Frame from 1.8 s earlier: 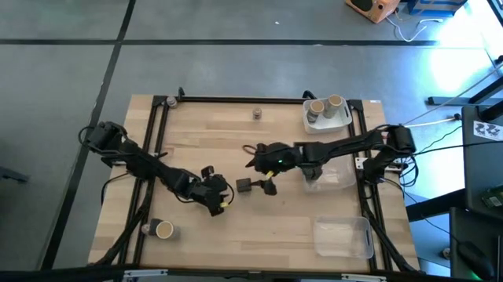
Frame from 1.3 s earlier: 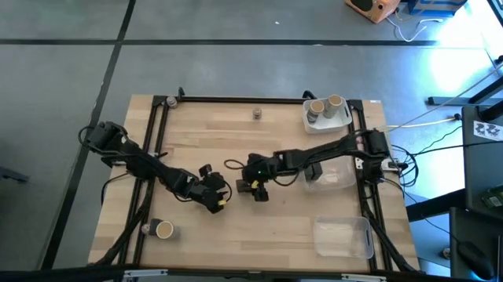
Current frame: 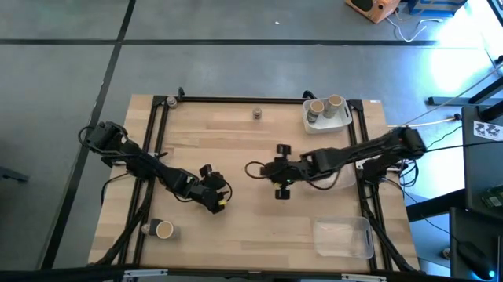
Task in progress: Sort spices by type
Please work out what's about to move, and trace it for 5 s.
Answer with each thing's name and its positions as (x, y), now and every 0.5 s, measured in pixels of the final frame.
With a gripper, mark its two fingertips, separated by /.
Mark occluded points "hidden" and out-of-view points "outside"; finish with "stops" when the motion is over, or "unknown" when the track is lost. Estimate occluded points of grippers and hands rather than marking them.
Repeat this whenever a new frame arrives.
robot's left gripper: (226, 183)/(229, 191) (227, 180)/(230, 188) (229, 177)/(232, 185) (229, 177)/(232, 185) (229, 176)/(233, 183) (230, 176)/(233, 184) (230, 176)/(234, 184) (238, 169)/(241, 178) (238, 142)/(242, 151) (204, 97)/(214, 105) (178, 78)/(189, 86)
robot's right gripper: (268, 175)/(268, 168) (302, 160)/(305, 154) (327, 161)/(332, 157) (331, 167)/(336, 164) (323, 169)/(329, 165) (321, 173)/(329, 166) (324, 168)/(333, 158) (283, 166)/(286, 151) (270, 152)/(272, 139) (267, 143)/(269, 130) (269, 138)/(270, 125)

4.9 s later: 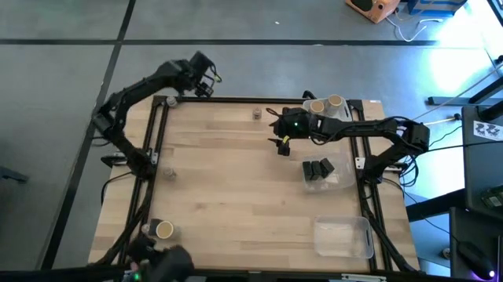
small silver-lidded spice jar: (171, 102) (171, 102) (171, 102) (171, 102) (171, 102) (172, 102) (174, 103) (180, 107) (190, 114) hidden hidden
robot's left gripper: (186, 78)/(197, 86) (169, 88)/(179, 95) (167, 96)/(177, 104) (168, 96)/(178, 103) (168, 97)/(178, 104) (169, 97)/(178, 105) (173, 101)/(182, 108) (177, 105)/(185, 113) (191, 112)/(199, 121) (207, 127)/(213, 138) (218, 142)/(222, 154)

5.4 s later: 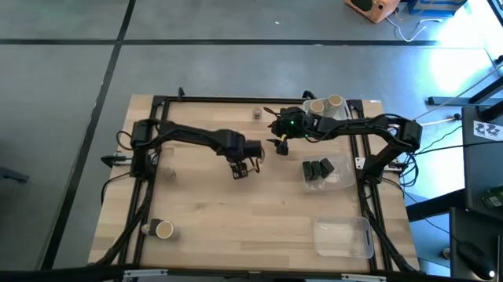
small silver-lidded spice jar: hidden hidden (247, 164) (247, 164) (247, 164) (247, 163) (249, 161) (253, 159) (274, 175) (305, 208) (325, 223)
robot's left gripper: (236, 152)/(240, 164) (244, 160)/(246, 174) (226, 164)/(230, 177) (219, 179)/(226, 188) (219, 177)/(226, 186) (219, 174)/(226, 184) (219, 174)/(226, 184) (219, 175)/(226, 184) (220, 174)/(227, 184) (224, 179)/(230, 189) (224, 181)/(231, 191)
robot's right gripper: (267, 139)/(269, 127) (266, 142)/(267, 130) (253, 157)/(253, 144) (246, 164)/(247, 152) (243, 166)/(245, 154) (242, 166)/(243, 157) (243, 165)/(244, 157) (247, 163)/(248, 154) (271, 180)/(270, 170) (301, 215)/(299, 205) (321, 230)/(321, 220)

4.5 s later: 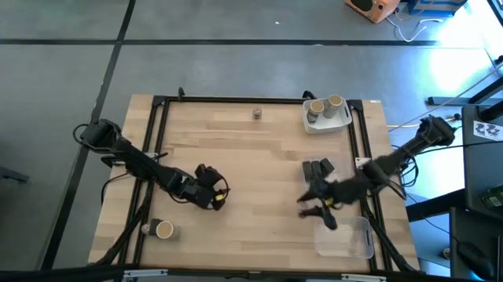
small silver-lidded spice jar: (303, 207) (324, 222) (328, 228) (324, 227) (323, 227) hidden (326, 231) stops
robot's left gripper: (224, 178)/(230, 189) (224, 181)/(230, 191) (226, 181)/(232, 192) (226, 180)/(232, 191) (226, 180)/(232, 190) (226, 180)/(232, 191) (227, 176)/(232, 189) (228, 165)/(233, 177) (221, 155)/(223, 167) (212, 141)/(217, 152) (212, 138)/(217, 149)
robot's right gripper: (300, 214)/(298, 203) (320, 229)/(320, 219) (323, 232)/(326, 223) (319, 230)/(323, 221) (320, 235)/(325, 222) (314, 231)/(318, 216) (283, 184)/(289, 170) (271, 142)/(278, 130) (262, 111)/(271, 102) (254, 107)/(262, 98) (254, 114)/(262, 105)

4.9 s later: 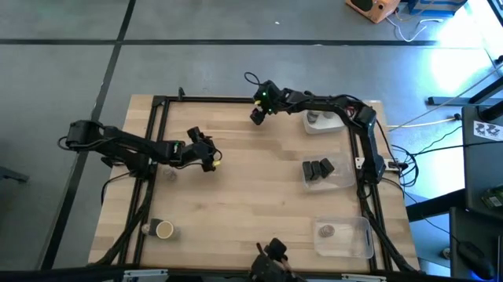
robot's left gripper: (212, 138)/(217, 149) (213, 138)/(217, 149) (213, 138)/(218, 149) (212, 138)/(218, 149) (214, 141)/(221, 151) (220, 145)/(226, 155) stops
robot's right gripper: (253, 112)/(262, 104) (255, 113)/(260, 107) (252, 115)/(257, 110) (242, 123)/(246, 116) (250, 141)/(254, 133) (263, 166)/(267, 158) (293, 186)/(298, 177) (322, 219)/(327, 211) (339, 234)/(344, 227) (334, 230)/(339, 223) (331, 229)/(337, 220)

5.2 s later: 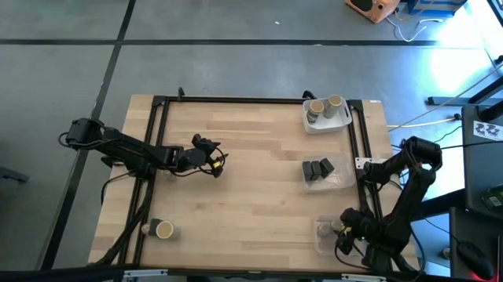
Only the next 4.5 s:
robot's left gripper: (221, 144)/(228, 154) (224, 149)/(229, 160) (186, 161)/(191, 172) (168, 163)/(173, 175) (166, 163)/(170, 174) (165, 167)/(165, 178) (175, 170)/(176, 178) (206, 177)/(207, 185) (219, 186)/(218, 195) (221, 183)/(220, 195)
robot's right gripper: (334, 231)/(343, 220) (323, 218)/(331, 203) (306, 198)/(314, 184) (302, 198)/(310, 184) stops

